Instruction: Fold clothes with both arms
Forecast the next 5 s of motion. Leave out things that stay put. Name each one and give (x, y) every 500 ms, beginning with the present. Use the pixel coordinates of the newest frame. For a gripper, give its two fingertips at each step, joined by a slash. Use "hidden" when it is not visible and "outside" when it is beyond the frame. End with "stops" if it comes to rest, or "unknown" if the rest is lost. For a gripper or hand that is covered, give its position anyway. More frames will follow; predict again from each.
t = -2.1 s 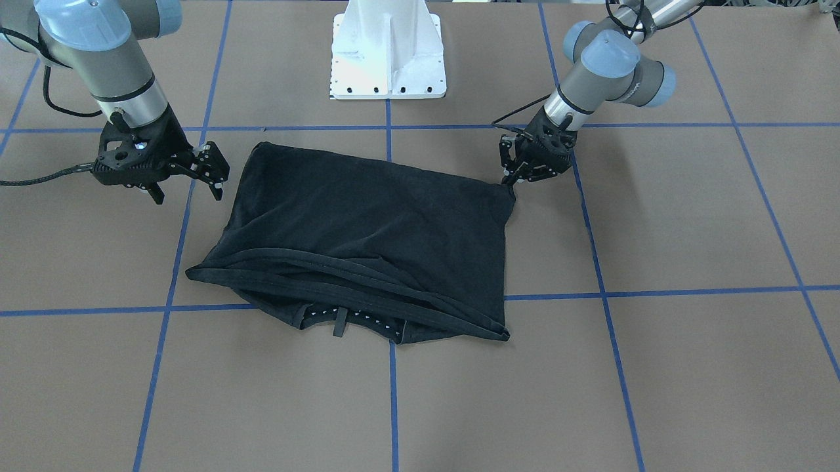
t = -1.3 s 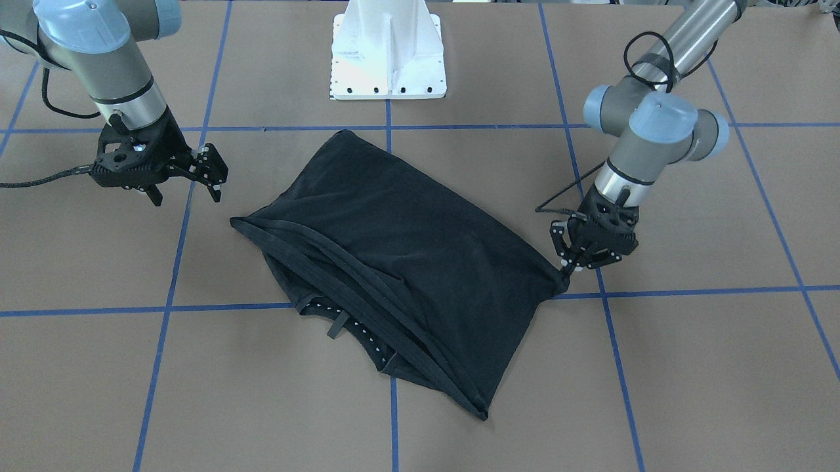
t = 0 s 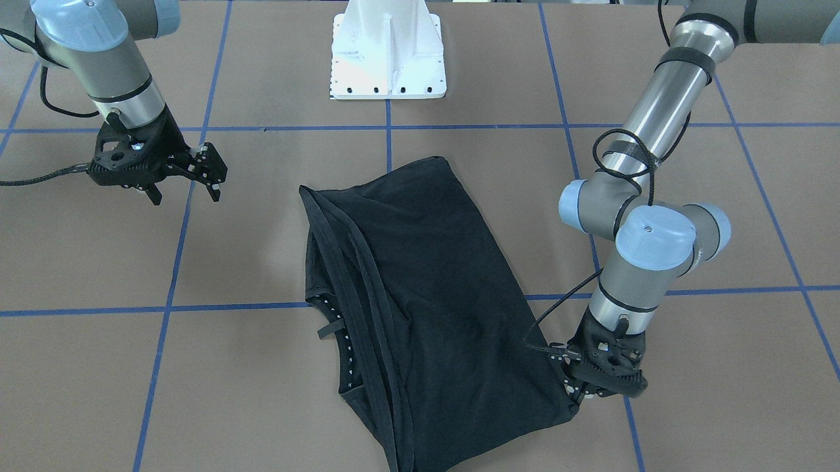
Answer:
black garment: (428, 317) (428, 317) (428, 317) (428, 317) (428, 317) (428, 317) (428, 317) (420, 311) (404, 297) (387, 283) (381, 278)
robot's left gripper: (581, 400)/(576, 398) (621, 364)/(571, 338) (633, 341)/(579, 312) (645, 346)/(588, 319) (650, 347)/(592, 320) (650, 347)/(593, 321) (650, 347)/(593, 321) (648, 347)/(591, 321) stops
robot's right gripper: (218, 199)/(164, 202) (258, 222)/(206, 222) (313, 249)/(265, 245) (322, 273)/(284, 271) (320, 283)/(302, 282) (322, 286)/(302, 285) (323, 289)/(315, 289) (317, 267)/(315, 267) (305, 210)/(303, 210) (290, 208)/(288, 208) (286, 212)/(284, 212)

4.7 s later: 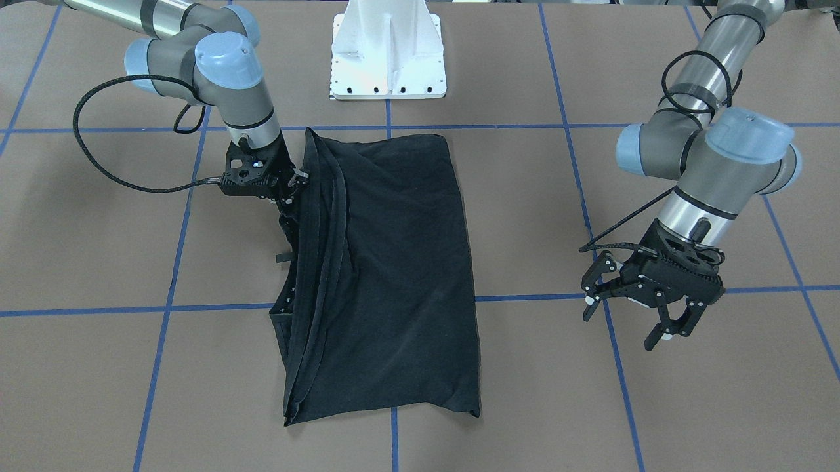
robot's right gripper: (287, 210)/(285, 210) (288, 211)/(285, 211) (316, 196)/(284, 196) (352, 166)/(306, 163) (356, 181)/(314, 179) (346, 186)/(307, 185) (345, 189)/(307, 188) (338, 193)/(313, 192) (332, 193)/(323, 193) (334, 192)/(325, 192) (333, 191)/(330, 191)

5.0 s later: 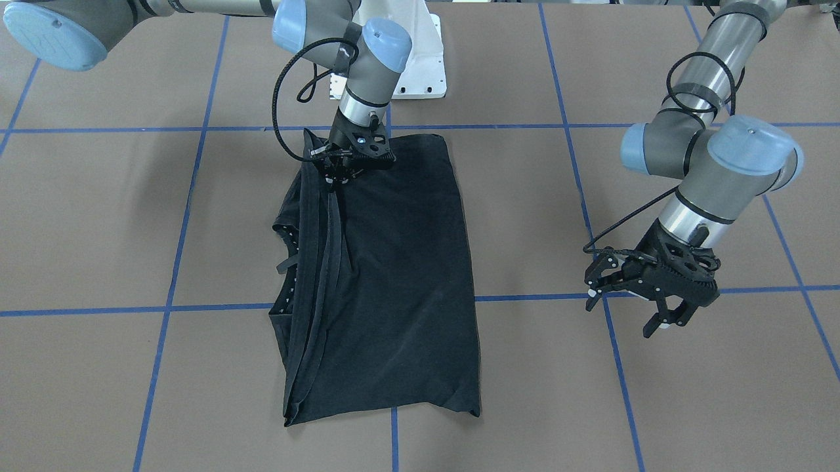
robot's left gripper: (643, 332)/(590, 308) (642, 332)/(590, 308) (642, 332)/(590, 308) (639, 331)/(587, 308) (638, 331)/(586, 307) (631, 327)/(579, 304) (550, 265)/(504, 246) (487, 192)/(446, 180) (466, 160)/(428, 152) (459, 156)/(431, 151) (452, 154)/(431, 150)
robot's right gripper: (333, 191)/(330, 191) (328, 194)/(327, 194) (290, 196)/(290, 196) (282, 191)/(282, 191) (299, 187)/(274, 184) (310, 185)/(261, 180) (299, 166)/(249, 167) (271, 161)/(222, 166) stops

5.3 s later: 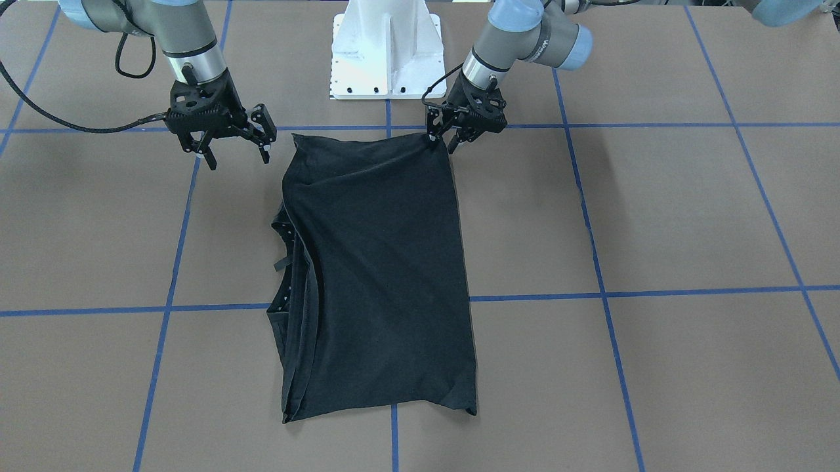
black garment: (375, 275) (375, 275) (375, 275) (375, 275) (375, 275) (375, 275) (375, 275) (375, 275) (375, 275) (376, 272) (376, 252)
robot's left gripper: (449, 153)/(431, 150) (444, 149)/(430, 146) (433, 142)/(432, 141) stops
robot's right gripper: (266, 162)/(217, 168) (266, 163)/(217, 169) (275, 164)/(227, 169) (321, 176)/(277, 170) (338, 182)/(303, 172) (341, 181)/(309, 171) (337, 179)/(305, 169) (334, 179)/(303, 169) (332, 181)/(305, 173) (329, 180)/(319, 176) (327, 176)/(325, 176)

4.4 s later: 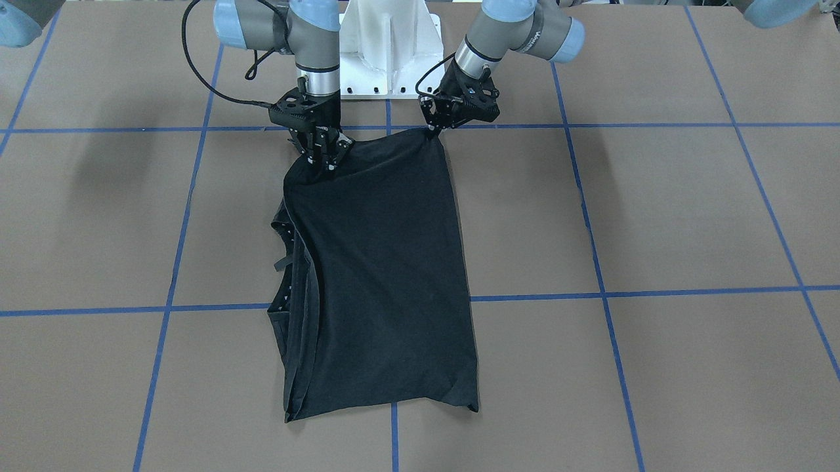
black garment: (375, 275) (376, 256) (377, 236) (378, 216) (377, 215) (377, 216) (377, 227) (377, 245) (376, 257) (376, 266) (375, 271)
robot's left gripper: (431, 139)/(430, 139) (430, 139)/(429, 139) (426, 129)/(425, 129) (428, 81)/(427, 80) (432, 70)/(431, 69) (443, 113)/(442, 113) (446, 155)/(445, 155) (454, 200)/(453, 200) (465, 247)/(464, 247) (470, 278)/(469, 278) (474, 286)/(465, 285)
robot's right gripper: (331, 180)/(315, 175) (326, 177)/(325, 177) (329, 167)/(327, 166) (331, 119)/(330, 119) (327, 97)/(325, 96) (325, 126)/(323, 126) (324, 156)/(322, 156) (325, 191)/(323, 190) (337, 246)/(335, 245) (333, 284)/(331, 283) (337, 290)/(330, 288)

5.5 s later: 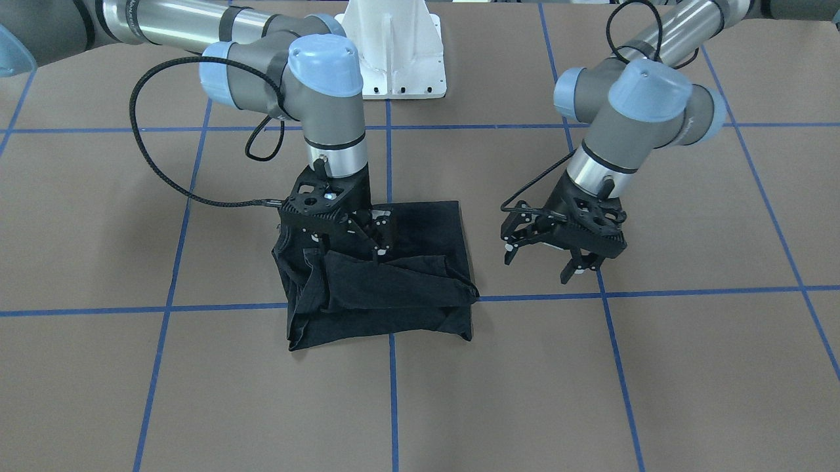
robot's left gripper: (557, 280)/(507, 263) (601, 286)/(549, 264) (603, 285)/(551, 263) (607, 286)/(555, 264) (609, 282)/(556, 261) (611, 280)/(558, 260) (646, 257)/(588, 238) (794, 225)/(724, 207) outside outside outside
robot's right gripper: (373, 265)/(327, 255) (399, 231)/(370, 227) (392, 249)/(392, 249) (381, 325)/(381, 325) (332, 406)/(332, 406) (323, 376)/(322, 376) (250, 308)/(206, 305) (90, 251)/(19, 258) outside outside outside

